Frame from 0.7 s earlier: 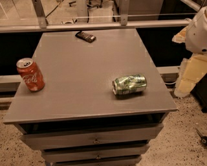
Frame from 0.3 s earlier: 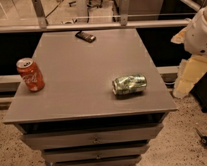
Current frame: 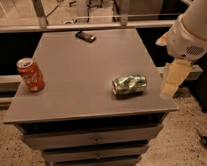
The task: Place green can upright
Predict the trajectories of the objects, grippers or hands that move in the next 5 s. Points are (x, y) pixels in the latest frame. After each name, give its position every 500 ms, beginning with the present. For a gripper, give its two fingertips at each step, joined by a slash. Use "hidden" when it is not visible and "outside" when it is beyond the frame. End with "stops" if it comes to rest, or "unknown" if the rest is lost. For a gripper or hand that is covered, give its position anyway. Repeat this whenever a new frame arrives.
green can: (130, 85) (130, 85) (130, 85) (130, 85) (130, 85) (129, 82) (129, 79) (124, 76) (116, 69) (108, 70) (104, 70)
robot gripper: (165, 97)/(156, 43) (146, 107)/(134, 56) (135, 111)/(122, 63) (128, 111)/(116, 68) (121, 111)/(110, 72) (119, 101)/(111, 74) (116, 92)/(112, 76) (110, 87)/(106, 70) (102, 75)/(97, 60) (95, 71)/(92, 57) (94, 66)/(92, 53)

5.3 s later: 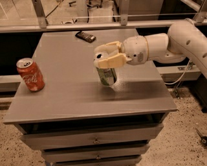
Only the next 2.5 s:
green can: (106, 69) (107, 71) (108, 73) (110, 73) (112, 74) (114, 75)
robot gripper: (97, 65)/(95, 51) (100, 66)/(98, 52) (103, 67)/(101, 54) (113, 72)/(110, 49) (124, 77)/(120, 45) (132, 80)/(126, 42)

